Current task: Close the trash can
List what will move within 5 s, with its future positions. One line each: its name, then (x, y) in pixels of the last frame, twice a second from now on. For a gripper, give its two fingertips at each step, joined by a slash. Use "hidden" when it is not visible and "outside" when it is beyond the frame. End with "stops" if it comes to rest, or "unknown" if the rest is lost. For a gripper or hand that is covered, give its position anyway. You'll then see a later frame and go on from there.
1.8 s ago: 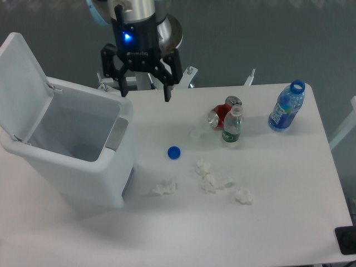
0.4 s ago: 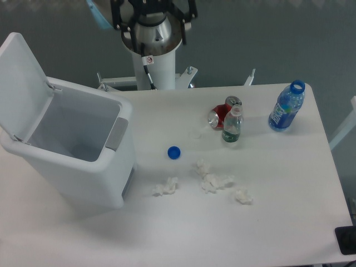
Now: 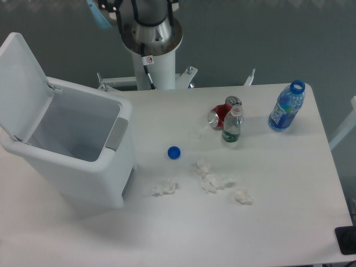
gripper: (168, 28)/(123, 34) (149, 15)/(101, 17) (93, 22)/(73, 19) (63, 18)/(43, 12) (43, 18)/(35, 15) (28, 26)/(21, 23) (1, 38)/outside outside outside outside outside

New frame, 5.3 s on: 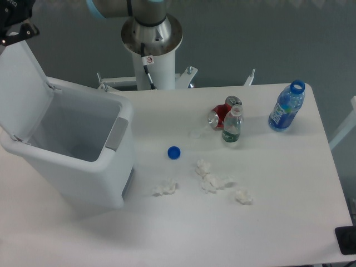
white trash can lid: (20, 88) (21, 88) (22, 90) (24, 91) (31, 96) (37, 99) (40, 103) (43, 106) (42, 103) (22, 89) (20, 88)
gripper: outside outside outside (7, 66)/(1, 62) (29, 72)/(22, 69) (53, 76)/(46, 73) (62, 82)/(55, 79) (72, 91)/(64, 89) (90, 96)/(83, 94) (103, 101)/(96, 99) (75, 71)/(67, 68)

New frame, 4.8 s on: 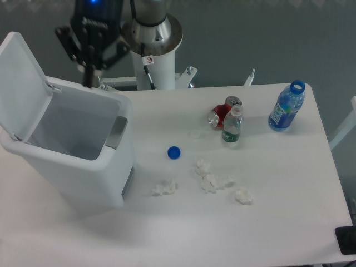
white trash can lid: (20, 88) (20, 88) (20, 88) (20, 88) (20, 88) (20, 88) (21, 89) (23, 90) (26, 93) (34, 98) (41, 102)
gripper: (95, 90)/(87, 88) (42, 45)/(33, 42) outside outside outside outside outside (2, 65)/outside (21, 72)/(12, 67) (41, 79)/(32, 74) (62, 82)/(53, 78)

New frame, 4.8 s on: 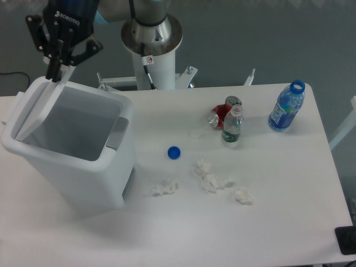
white trash can lid: (40, 102) (43, 104) (45, 106) (50, 109) (55, 111) (59, 114) (58, 114) (44, 103) (20, 88) stops
gripper: (58, 82)/(49, 78) (71, 84)/(62, 81) (75, 87)/(65, 83) (88, 95)/(79, 92) (99, 106)/(90, 103) (109, 111)/(100, 108) (118, 116)/(109, 114) (118, 115)/(109, 113) (128, 113)/(119, 111) (99, 69)/(87, 66) (38, 38)/(26, 32)

